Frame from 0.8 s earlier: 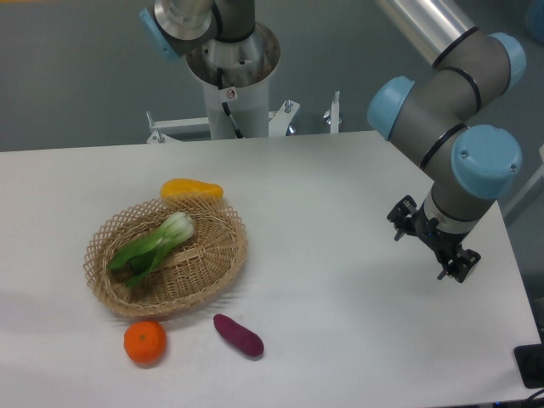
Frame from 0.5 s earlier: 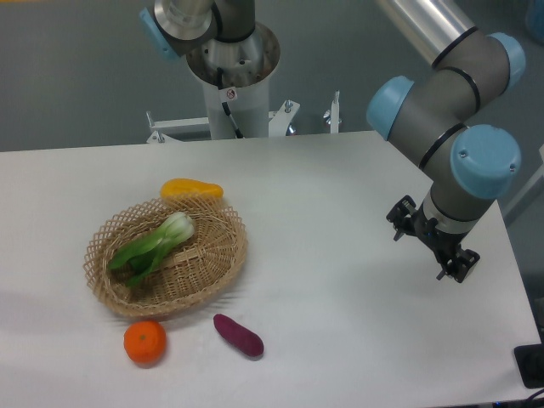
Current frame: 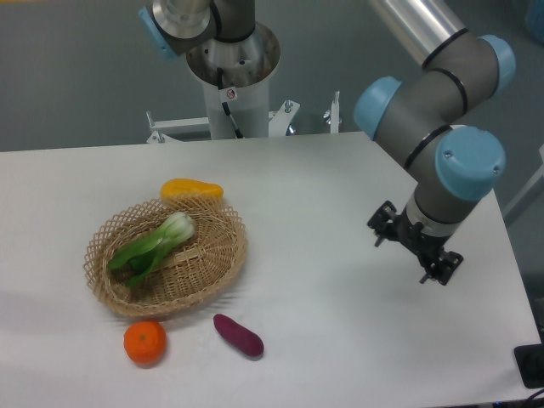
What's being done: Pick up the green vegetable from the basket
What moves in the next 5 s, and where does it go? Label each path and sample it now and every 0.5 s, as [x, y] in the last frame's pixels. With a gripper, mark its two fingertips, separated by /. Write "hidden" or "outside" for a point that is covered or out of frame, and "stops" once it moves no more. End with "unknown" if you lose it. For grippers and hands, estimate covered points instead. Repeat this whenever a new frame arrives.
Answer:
green bok choy: [152, 247] [152, 247] [152, 247] [152, 247] [152, 247] [152, 247] [153, 247] [185, 257] [235, 271] [316, 283] [360, 270]
gripper: [426, 278]/[385, 244] [355, 268]/[314, 238] [267, 267]/[235, 233] [195, 258]/[166, 224] [185, 250]/[156, 218] [181, 258]/[152, 227] [172, 249]/[160, 237] [174, 241]/[174, 241] [248, 263]/[247, 262] [329, 271]/[328, 270] [380, 257]/[379, 256]

